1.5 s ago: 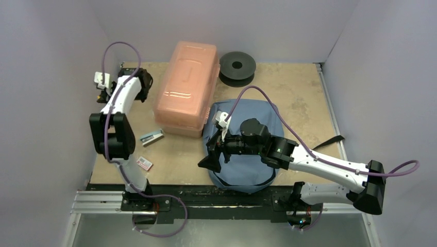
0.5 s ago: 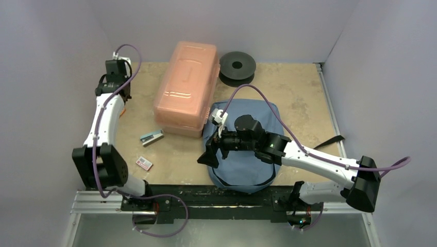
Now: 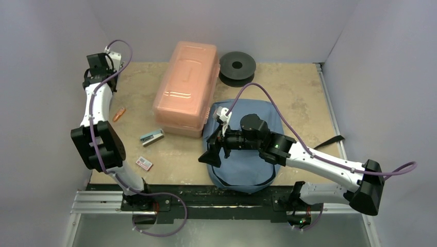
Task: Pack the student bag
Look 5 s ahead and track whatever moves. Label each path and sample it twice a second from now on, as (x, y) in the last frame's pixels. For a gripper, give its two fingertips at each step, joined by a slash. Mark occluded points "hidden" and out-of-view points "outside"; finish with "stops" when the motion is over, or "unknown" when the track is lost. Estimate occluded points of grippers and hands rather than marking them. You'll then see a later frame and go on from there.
robot's left gripper: (106, 87)/(108, 87) (112, 97)/(113, 97) (113, 92)/(115, 93) (117, 88)/(118, 88) (102, 89)/(103, 88) (106, 94)/(106, 93) (108, 94)/(108, 93) (108, 88)/(109, 87) (99, 86)/(99, 85) (102, 91)/(103, 90) (103, 91)/(103, 90)

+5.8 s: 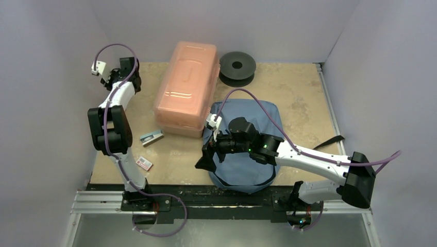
white pen with yellow cap: hidden hidden hidden hidden hidden hidden (160, 141) (165, 153) (171, 166) stops
robot's left gripper: (108, 88)/(108, 87) (111, 106)/(111, 105) (110, 106)/(110, 105) (111, 111)/(112, 110) (112, 113)/(112, 112) (104, 126)/(104, 125) (130, 136)/(131, 135) (162, 141)/(163, 141) (161, 165)/(166, 158) (141, 165)/(155, 148) (138, 171)/(149, 158)
robot's right gripper: (195, 166)/(203, 148) (196, 166)/(203, 148) (196, 166)/(203, 149) (196, 167)/(203, 150) (195, 168)/(202, 150) (194, 164)/(202, 147) (189, 159)/(201, 144) (185, 158)/(196, 145) (185, 158)/(196, 145) (187, 160)/(197, 144) (191, 158)/(200, 143)

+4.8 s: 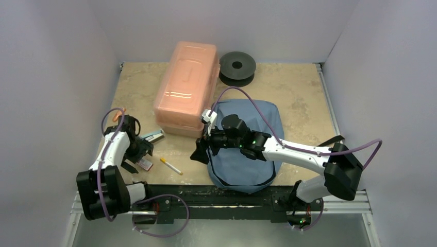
small red and white box: (144, 163) (163, 162) (181, 160) (195, 156) (203, 153) (220, 148) (246, 142) (268, 138) (262, 136) (255, 134) (249, 132)
robot's left gripper: (137, 172)/(150, 156) (141, 166)/(145, 161) (175, 160)/(180, 154) (196, 156)/(200, 150) (202, 154)/(206, 148) (208, 129)/(225, 127) (243, 123)/(252, 136) (242, 127)/(249, 140) (245, 130)/(246, 130) stops
robot's right gripper: (190, 158)/(200, 142) (192, 158)/(201, 143) (185, 157)/(196, 147) (196, 157)/(205, 153) (204, 152)/(206, 151) (231, 146)/(234, 146) (273, 138)/(276, 139) (267, 140)/(270, 141) (254, 144)/(256, 145) (248, 140)/(250, 141) (251, 127)/(252, 129)

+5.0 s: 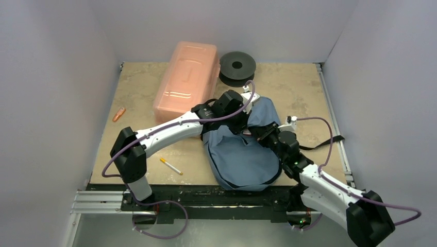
robot's left gripper: (247, 128)/(248, 128) (238, 124)/(249, 131) (192, 128)/(206, 133) (148, 140)/(167, 136) (118, 123)/(137, 115) (110, 115)/(129, 109) (104, 108)/(125, 103) (103, 107)/(111, 104) (99, 107)/(103, 105) (91, 114)/(95, 111) (89, 118)/(92, 116)
robot's right gripper: (250, 127)/(252, 129) (248, 127)/(262, 133) (252, 124)/(271, 125) (223, 126)/(241, 117) (204, 132)/(221, 119) (197, 131)/(213, 117) (196, 132)/(211, 118) (196, 131)/(211, 118) (196, 131)/(211, 118) (197, 132)/(212, 118) (199, 133)/(215, 119)

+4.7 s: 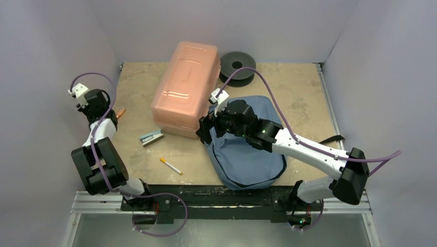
robot's left gripper: (90, 115)/(93, 112) (89, 114)/(89, 114) (87, 121)/(87, 121) (84, 120)/(85, 120) (85, 125)/(86, 124) (82, 111)/(82, 111) (85, 107)/(86, 107) (79, 111)/(97, 102) (92, 99)/(111, 90) (115, 96)/(131, 89) (124, 111)/(139, 99)

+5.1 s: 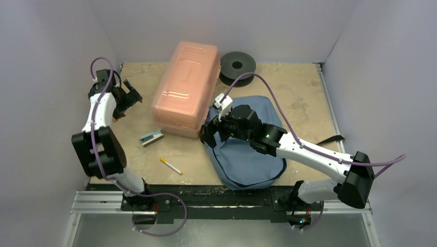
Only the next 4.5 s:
robot's left gripper: (125, 115)/(141, 102) (160, 167)/(172, 153) (175, 176)/(184, 166) (164, 167)/(171, 157) (159, 165)/(164, 159) (163, 159)/(164, 158) (167, 162)/(173, 155) (163, 166)/(169, 159) (166, 162)/(169, 158) (171, 163)/(172, 162)
robot's right gripper: (201, 136)/(216, 122) (200, 136)/(215, 122) (200, 136)/(215, 122) (201, 135)/(216, 121) (202, 137)/(217, 122) (200, 143)/(213, 128) (186, 171)/(197, 156) (186, 164)/(198, 151) stops

